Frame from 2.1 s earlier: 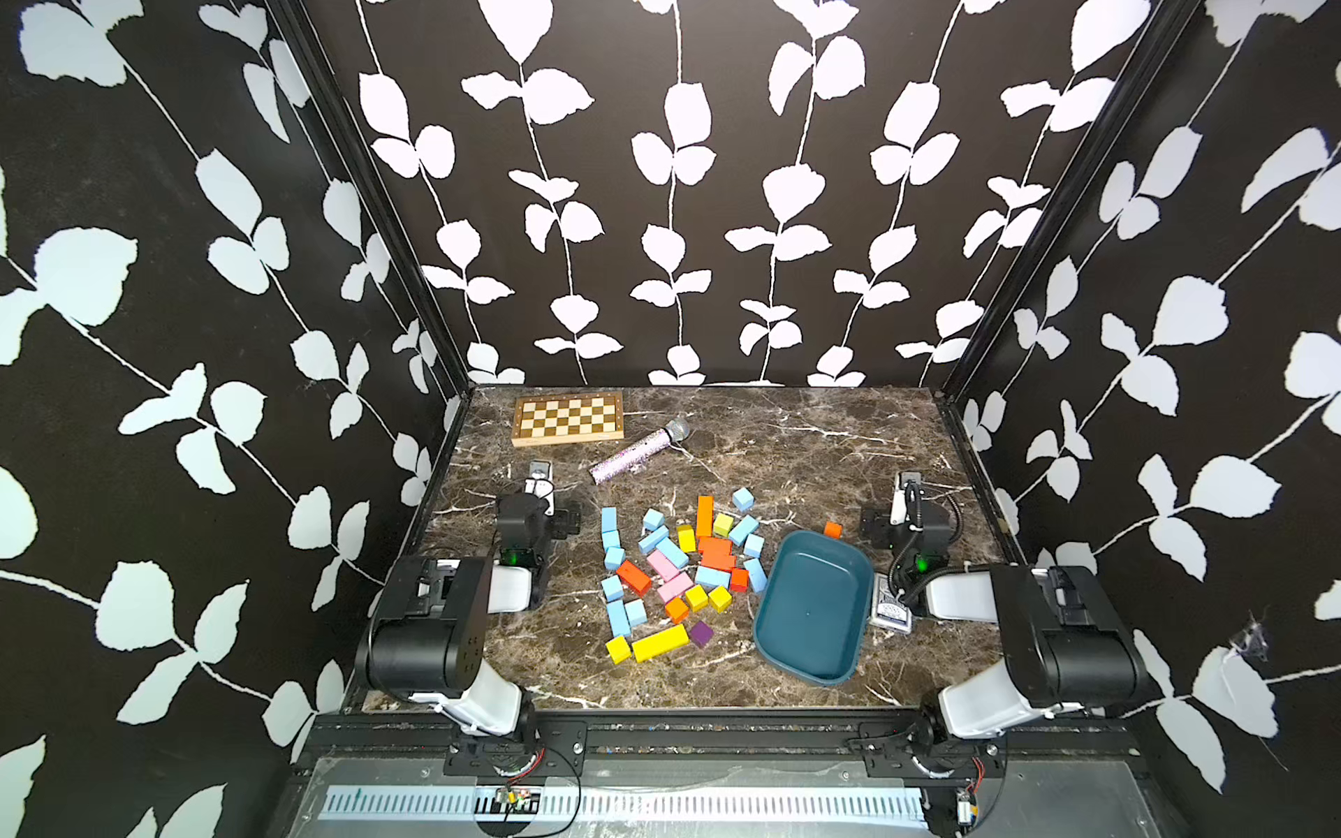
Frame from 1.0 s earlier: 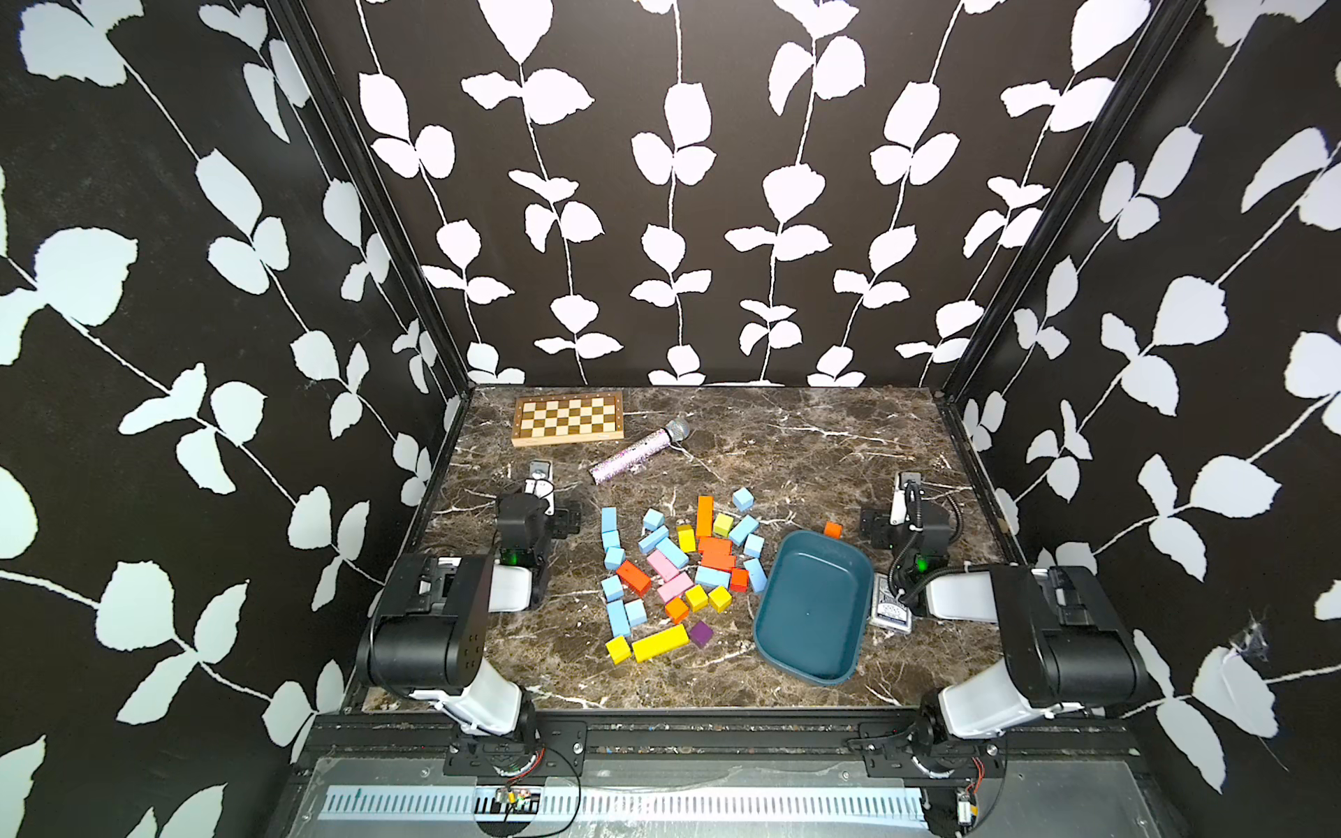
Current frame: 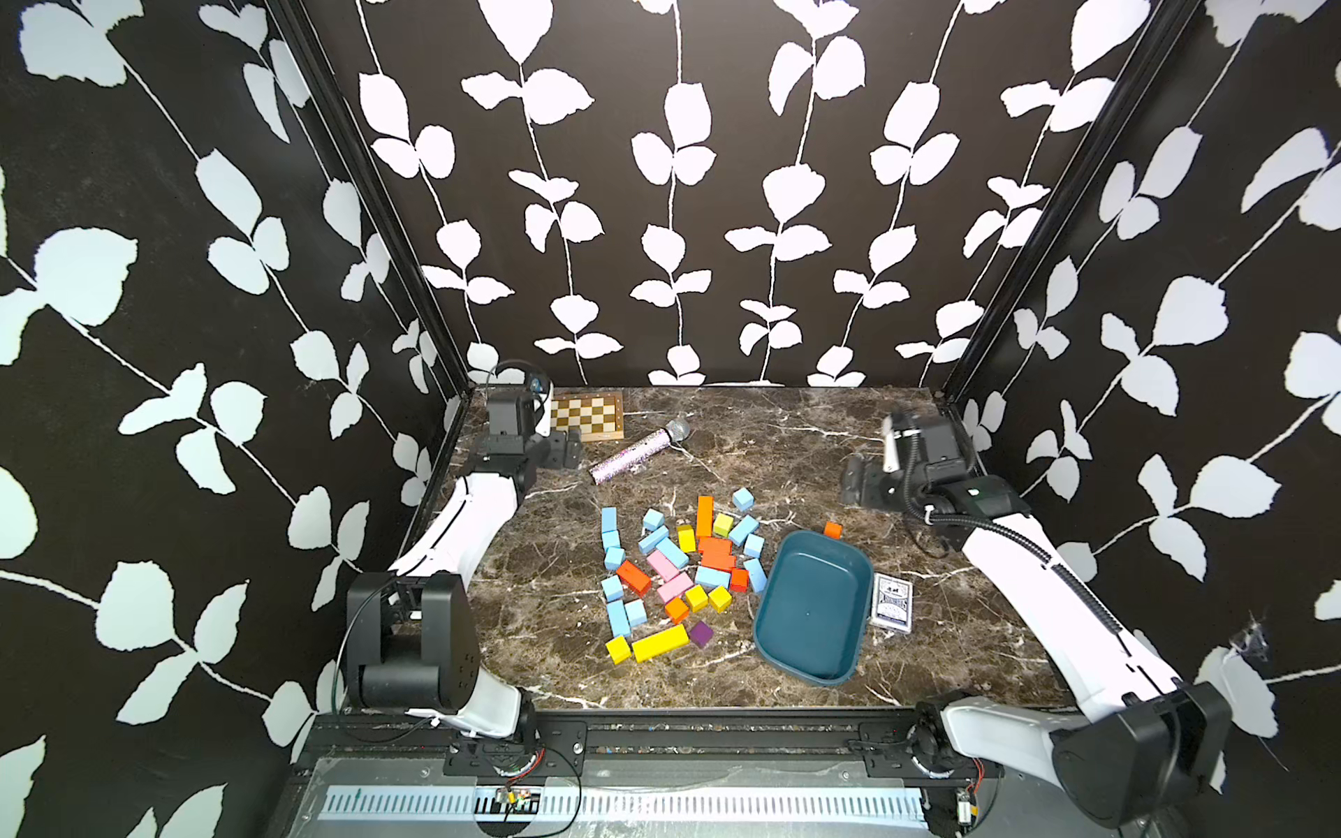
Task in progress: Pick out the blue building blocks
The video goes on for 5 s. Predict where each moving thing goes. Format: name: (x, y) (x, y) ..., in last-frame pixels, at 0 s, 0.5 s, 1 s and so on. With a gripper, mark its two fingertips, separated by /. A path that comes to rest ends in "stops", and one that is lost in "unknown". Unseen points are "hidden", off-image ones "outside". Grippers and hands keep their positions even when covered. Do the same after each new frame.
teal plastic tray: (813, 605) (813, 605) (816, 604) (825, 590) (827, 560) stops
small orange cube: (832, 528) hidden hidden hidden hidden hidden (830, 486) hidden hidden hidden hidden
robot's left gripper: (525, 431)/(575, 437) (558, 507)/(603, 510) (561, 507)/(606, 510) (560, 506)/(605, 510) (570, 509)/(613, 515) (578, 511)/(619, 516) (574, 511)/(615, 515) (573, 511)/(614, 515) (574, 512)/(615, 516) (617, 516)/(648, 522) (629, 520)/(658, 527)
robot's right gripper: (840, 477)/(893, 487) (777, 561)/(809, 569) (761, 568)/(783, 570) (778, 557)/(790, 555) (768, 538)/(779, 534) (764, 510)/(783, 503) (739, 484)/(758, 476) (734, 503)/(753, 494) (734, 503)/(744, 498) (768, 486)/(779, 482) (800, 525)/(812, 524)

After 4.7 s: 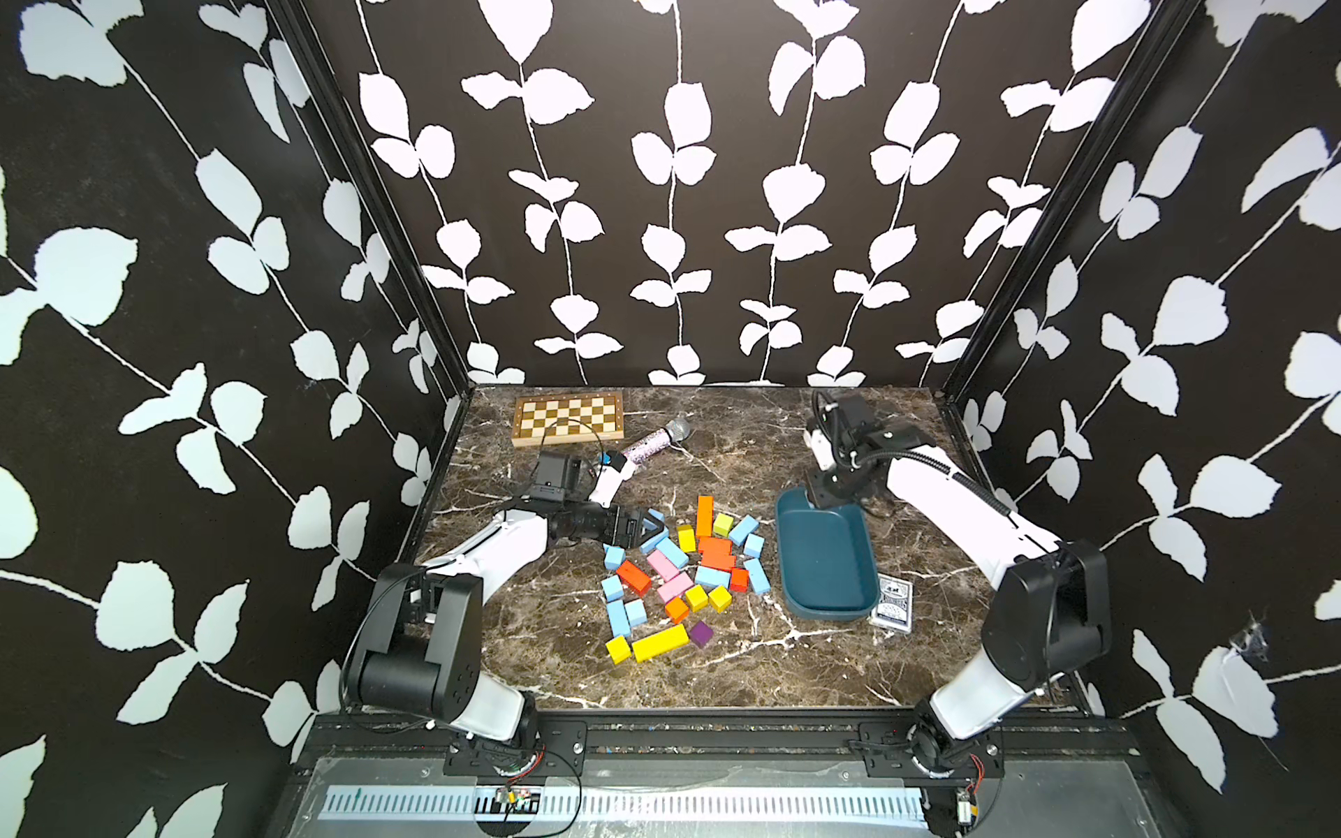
robot's left gripper: (631, 519)/(660, 526) (627, 519)/(657, 527) (625, 518)/(656, 528) (618, 517)/(652, 527) (567, 503)/(609, 507) (568, 507)/(610, 511) (569, 507)/(610, 511) (569, 507)/(610, 511) (575, 507)/(615, 512) (614, 512)/(647, 519) (614, 513)/(648, 521)
robot's right gripper: (808, 498)/(820, 496) (792, 526)/(803, 525) (783, 518)/(799, 518) (788, 508)/(806, 508) (727, 503)/(745, 498) (740, 549)/(759, 532) (748, 548)/(761, 531) (747, 555)/(757, 541) (744, 546)/(751, 538) (802, 501)/(812, 497) (816, 523)/(828, 522)

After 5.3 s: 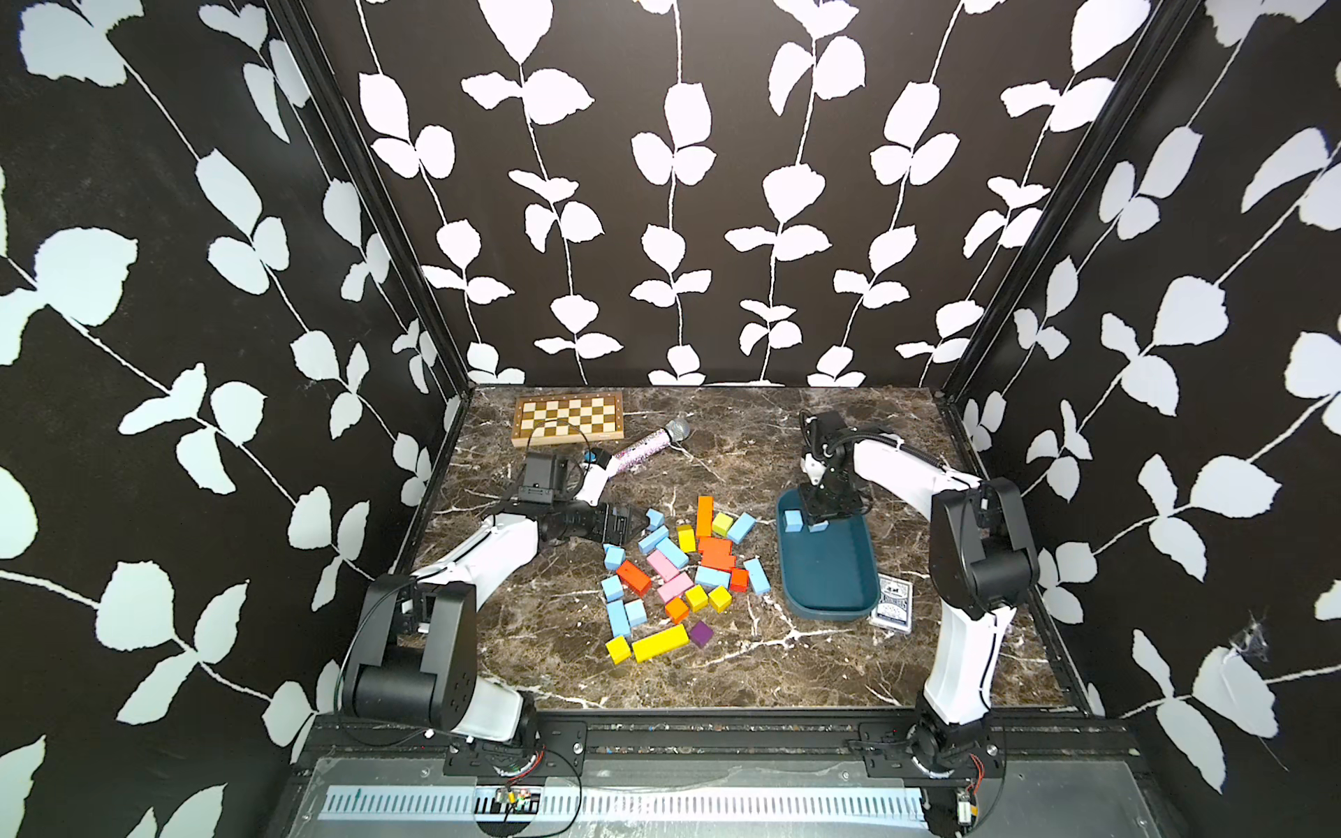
flat light blue block: hidden hidden hidden hidden hidden (608, 520) (608, 520) (608, 520) (608, 519) (614, 516) (652, 503)
robot's left gripper: (613, 513)/(647, 521) (613, 515)/(647, 523) (613, 515)/(647, 523) (611, 515)/(646, 523) (609, 514)/(644, 523) (594, 486)/(618, 487) (599, 518)/(620, 518) (594, 519)/(613, 519) (599, 524)/(617, 523) (608, 526)/(614, 525) (659, 492)/(663, 493)
robot's right gripper: (810, 521)/(821, 520) (803, 515)/(814, 514) (801, 513)/(818, 513) (794, 507)/(817, 507) (791, 515)/(813, 516) (798, 496)/(822, 497) (755, 516)/(778, 515) (745, 515)/(767, 515) (743, 516)/(765, 516) (742, 515)/(763, 515) (724, 476)/(742, 471)

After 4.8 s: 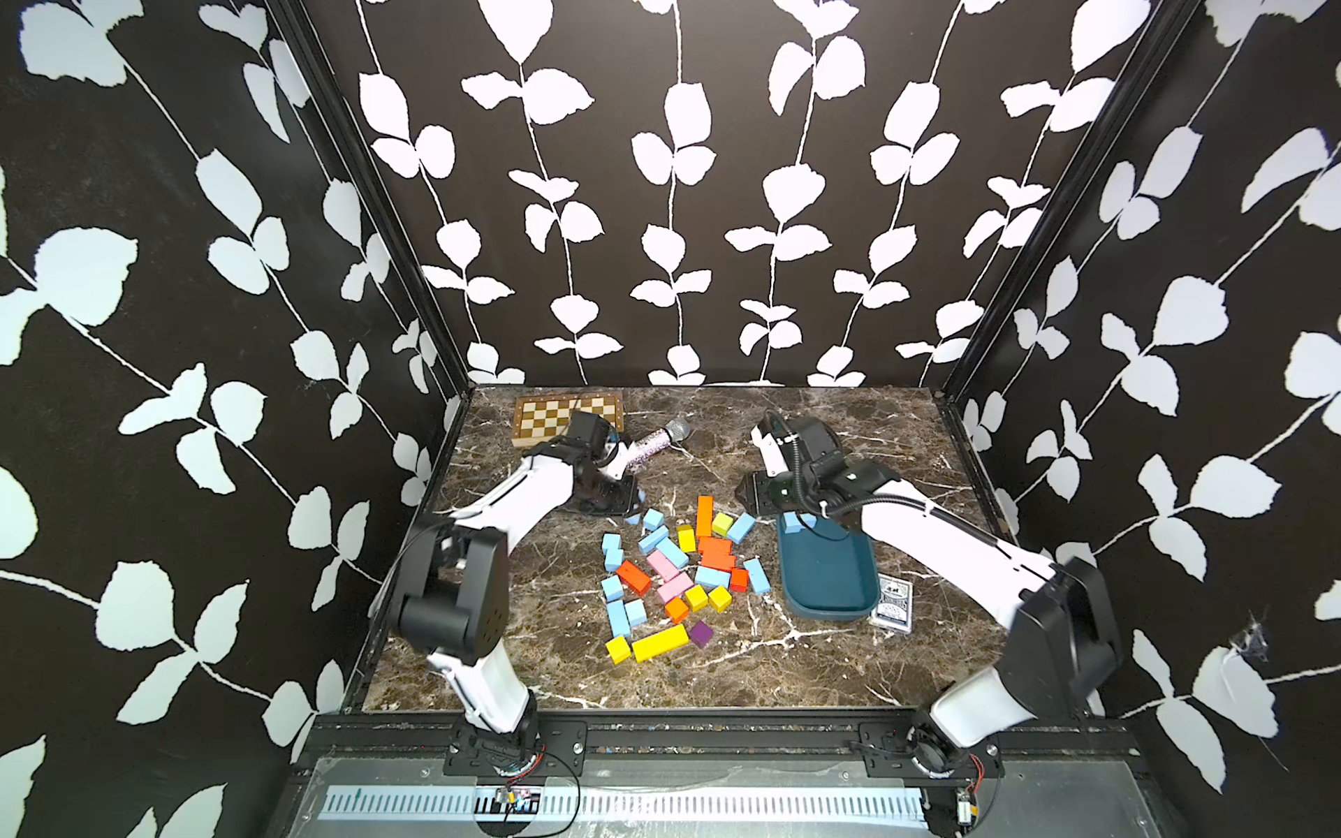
flat light blue block: (635, 513) (677, 488) (675, 494) (675, 496) (721, 489) (793, 504) (839, 526) (847, 528) (844, 528) (837, 528) (831, 531)
robot's left gripper: (636, 509)/(642, 509) (676, 499)/(678, 504) (680, 506)/(680, 511) (681, 506)/(681, 512) (676, 494)/(682, 517) (653, 489)/(674, 503) (645, 514)/(669, 521) stops
robot's right gripper: (735, 494)/(755, 492) (705, 472)/(717, 461) (683, 499)/(684, 483) (676, 503)/(675, 497) (695, 490)/(696, 487) (797, 485)/(800, 484) (840, 520)/(845, 520) (834, 517)/(840, 517) (839, 515)/(844, 515) (836, 518)/(841, 518) (819, 523)/(834, 526)

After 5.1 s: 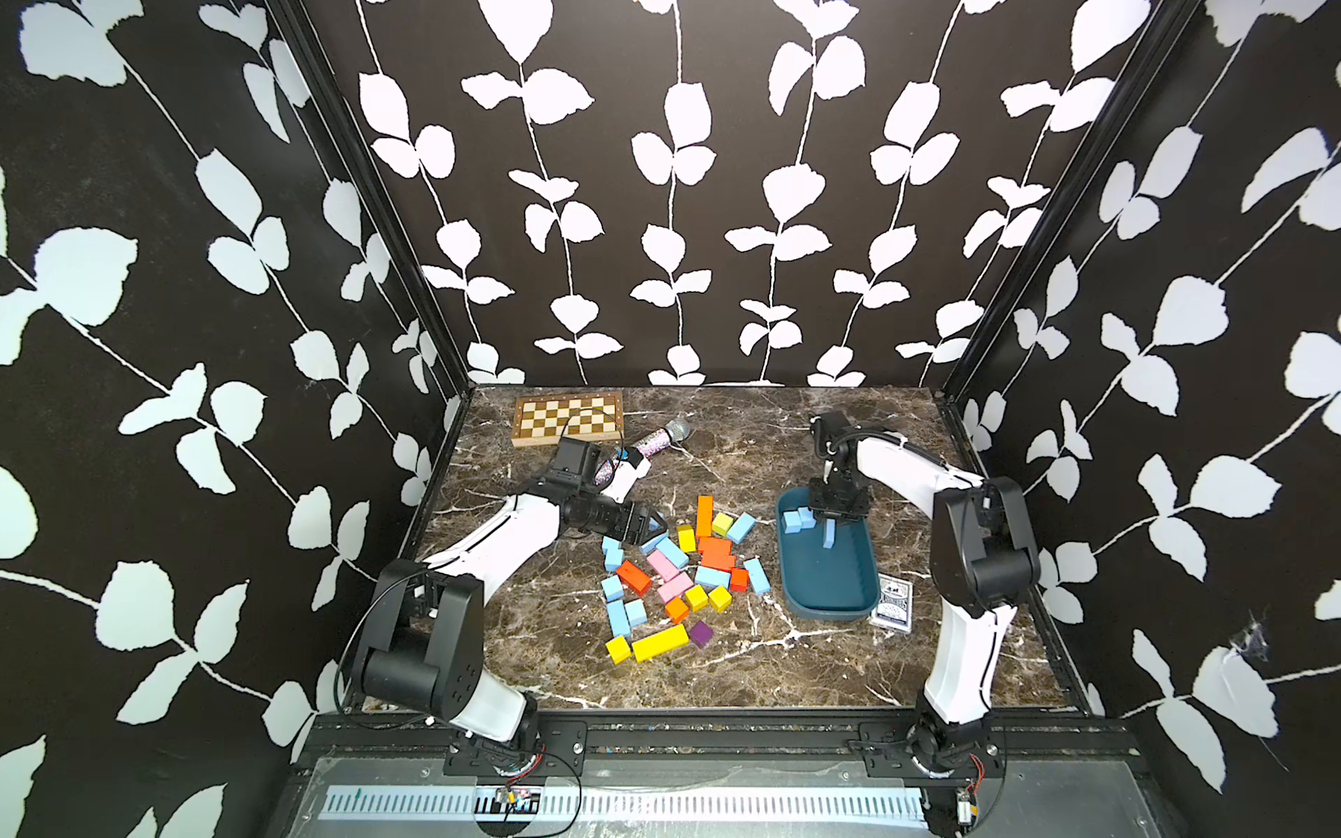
small light blue block: (610, 541) (610, 541) (610, 541) (610, 541) (610, 541) (610, 541) hidden hidden hidden (652, 524) (670, 520)
robot's left gripper: (641, 520)/(665, 528) (640, 521)/(665, 528) (641, 521)/(665, 528) (637, 520)/(663, 527) (621, 527)/(651, 533) (607, 531)/(635, 533) (598, 541)/(624, 543) (603, 542)/(616, 544) (611, 533)/(623, 535) (653, 524)/(663, 525) (665, 522)/(674, 521)
robot's right gripper: (819, 520)/(835, 523) (823, 526)/(829, 528) (814, 524)/(819, 524) (806, 516)/(822, 516) (750, 501)/(767, 498) (719, 512)/(735, 510) (714, 516)/(731, 514) (710, 513)/(726, 511) (697, 513)/(712, 512) (700, 522)/(715, 523) (698, 517)/(712, 510)

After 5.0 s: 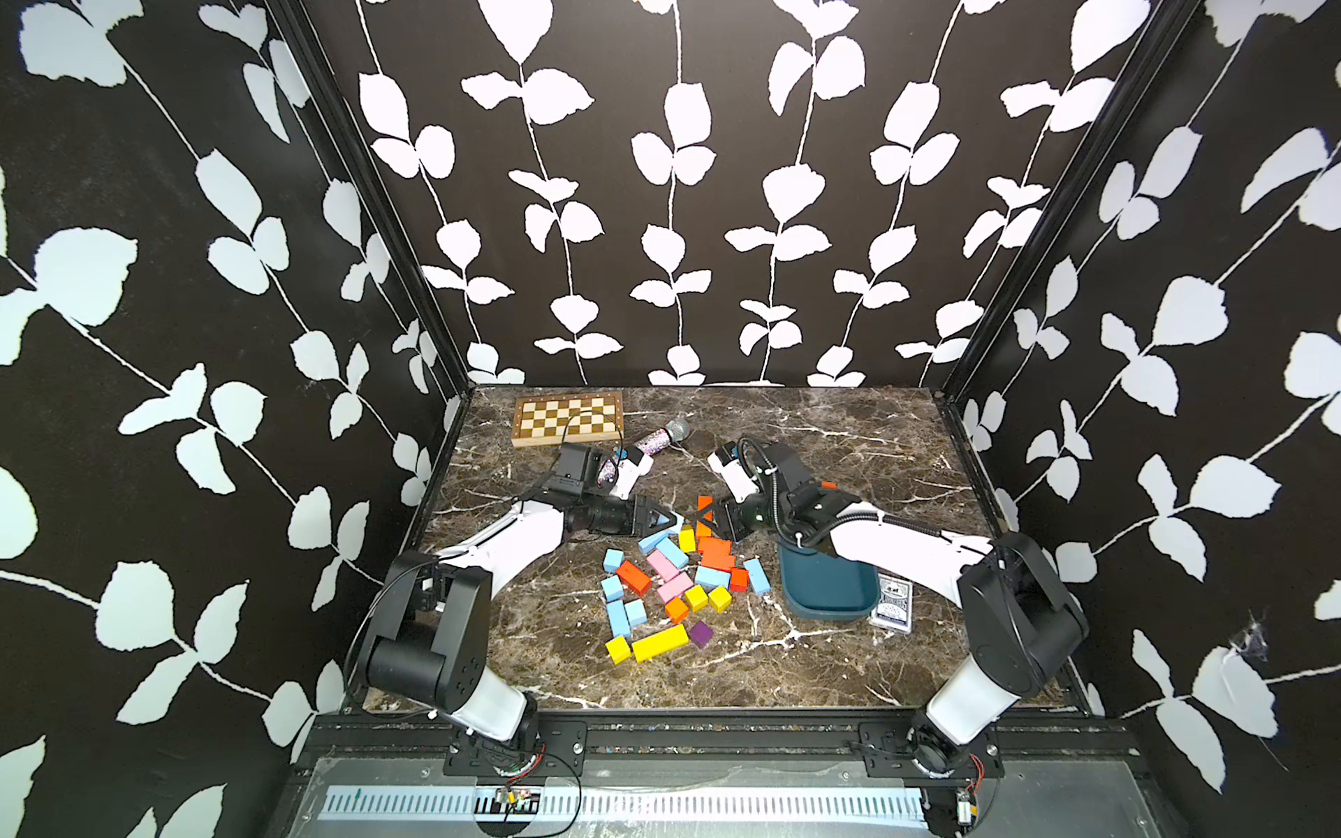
small light blue block: (670, 520) (674, 516) (675, 515) (676, 515) (677, 515) hidden hidden (811, 532) stops
robot's left gripper: (665, 522)/(674, 521) (674, 520)/(681, 518) (675, 518)/(682, 516) (675, 516)/(682, 515) (663, 524)/(682, 520) (646, 532)/(672, 530) (643, 533)/(669, 532) (642, 534)/(668, 533) (642, 533)/(668, 533) (634, 531)/(661, 535) (630, 518)/(649, 538)
robot's right gripper: (698, 517)/(712, 510) (705, 536)/(713, 513) (682, 533)/(688, 508) (677, 527)/(680, 512) (698, 526)/(703, 514) (771, 501)/(782, 497) (810, 518)/(823, 517) (807, 532)/(819, 532) (802, 528)/(819, 528) (781, 502)/(801, 500) (729, 501)/(748, 498)

